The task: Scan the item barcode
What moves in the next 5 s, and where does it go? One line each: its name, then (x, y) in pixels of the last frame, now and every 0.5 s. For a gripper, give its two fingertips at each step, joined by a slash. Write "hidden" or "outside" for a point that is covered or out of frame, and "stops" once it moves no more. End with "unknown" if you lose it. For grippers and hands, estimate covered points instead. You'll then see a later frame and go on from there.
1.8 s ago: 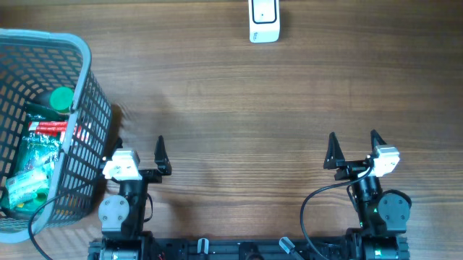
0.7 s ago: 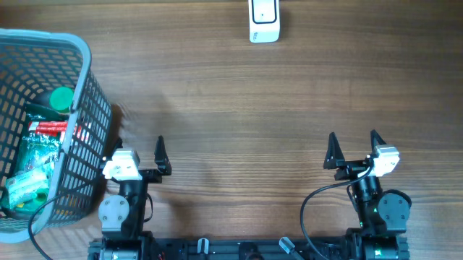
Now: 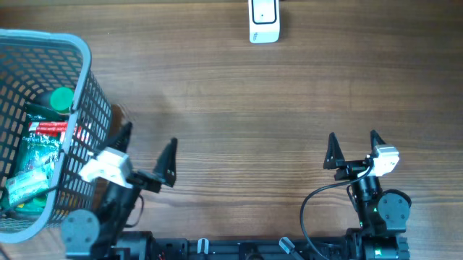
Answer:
red sauce bottle with yellow label and green cap: (33, 196) hidden (33, 196) hidden hidden (54, 131) (224, 87) (254, 108) (262, 115) (265, 118) (265, 118)
robot's left gripper: (130, 123)/(172, 139) (116, 85)/(154, 71) (8, 173)/(11, 122) (31, 215)/(27, 173) (54, 212)/(54, 195) (8, 118)/(4, 98) (222, 94)/(238, 87) (244, 104)/(256, 98) (260, 116)/(276, 109) (227, 76)/(266, 56) (1, 72)/(24, 18)

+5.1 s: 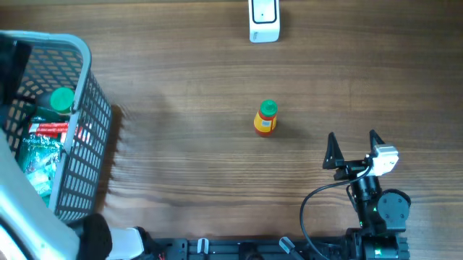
small red and white packet: hidden hidden hidden hidden (34, 114) (152, 83) (201, 155) (202, 155) (207, 149) (223, 125) (224, 119)
robot's left gripper: outside/(11, 49) (59, 161)/(60, 140) (70, 154)/(71, 136) (83, 144)/(83, 144) (41, 125)/(41, 125) (141, 97)/(141, 97) (214, 126)/(214, 126) (181, 165)/(210, 146) (201, 152)/(212, 143) (225, 123)/(238, 107) (88, 86)/(114, 45)

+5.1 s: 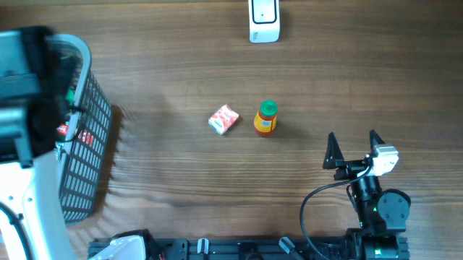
red Nescafe stick sachet: (64, 131) (64, 131) (64, 136) hidden (237, 100) (239, 107) (241, 120) (243, 128) stops
robot's left gripper: (37, 111)/(54, 63) (47, 141)/(56, 118) (83, 138)/(84, 136) (48, 121)/(48, 120) (200, 107)/(200, 107) (248, 136)/(248, 136) (231, 146)/(252, 140) (96, 94)/(130, 59) (23, 161)/(19, 135) (41, 201)/(35, 175) (47, 209)/(39, 178)

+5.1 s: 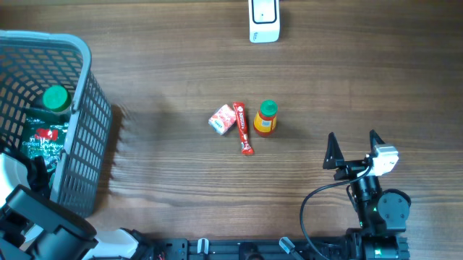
light teal wipes pack: hidden hidden (90, 76) (218, 102) (232, 136) (234, 141) (237, 142) (240, 144) stops
robot's left gripper: (46, 209)/(39, 178) (29, 180)/(29, 178) (92, 69)/(92, 68) (220, 127)/(221, 126) (228, 147)/(237, 141) (225, 136)/(225, 136) (227, 141)/(235, 140) (133, 96)/(168, 71) (2, 168)/outside (60, 165)/(32, 142) (84, 172)/(52, 160)

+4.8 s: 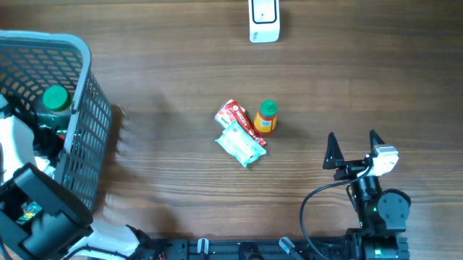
red sauce bottle with yellow label and green cap: (265, 118) (265, 118) (265, 118) (265, 118) (265, 118) (265, 118) (275, 115) stops
small red and white packet: (229, 116) (229, 116) (229, 116) (229, 116) hidden (229, 116) (244, 110) (248, 108) stops
red Nescafe stick sachet: (247, 123) (247, 123) (247, 123) (247, 123) (247, 123) (247, 123) (258, 123) stops
light teal wipes pack: (240, 144) (240, 144) (240, 144) (240, 144) (240, 144) (240, 144) (255, 145) (259, 146) stops
green 3M gloves packet: (41, 167) (41, 167) (20, 137) (46, 79) (183, 90) (187, 132) (215, 125) stops
robot's left gripper: (82, 165)/(53, 150) (77, 173)/(58, 166) (41, 164)/(41, 164) outside (169, 105)/(169, 105) (169, 128)/(170, 128) (210, 117)/(210, 117) (189, 87)/(227, 93) outside/(22, 49) outside/(35, 75) (37, 90)/(75, 87)

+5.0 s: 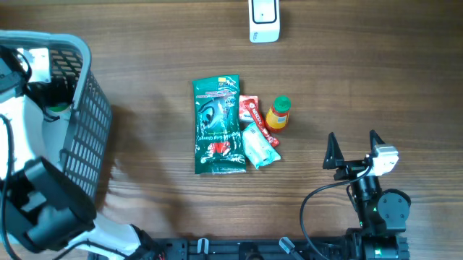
jar with green lid: (58, 100) (57, 95) (40, 77) (144, 52) (276, 78) (317, 115) hidden (309, 136) stops
robot's left gripper: (37, 90)/(75, 87) (45, 93)/(73, 90) (35, 82)/(59, 80) (82, 22)/(116, 31) (278, 66)/(294, 91) (320, 113)/(331, 132) (306, 116)/(322, 141) (298, 113)/(319, 144) (258, 58)/(288, 84) outside/(177, 5) (73, 103)/(147, 135)
robot's right gripper: (332, 134)/(369, 131) (332, 134)/(369, 131) (332, 134)/(369, 131) (332, 134)/(369, 131) (332, 134)/(369, 131) (332, 134)/(369, 131) (332, 134)/(369, 131) (327, 135)/(364, 128) (329, 135)/(367, 131) (329, 135)/(367, 131) (331, 132)/(345, 136)

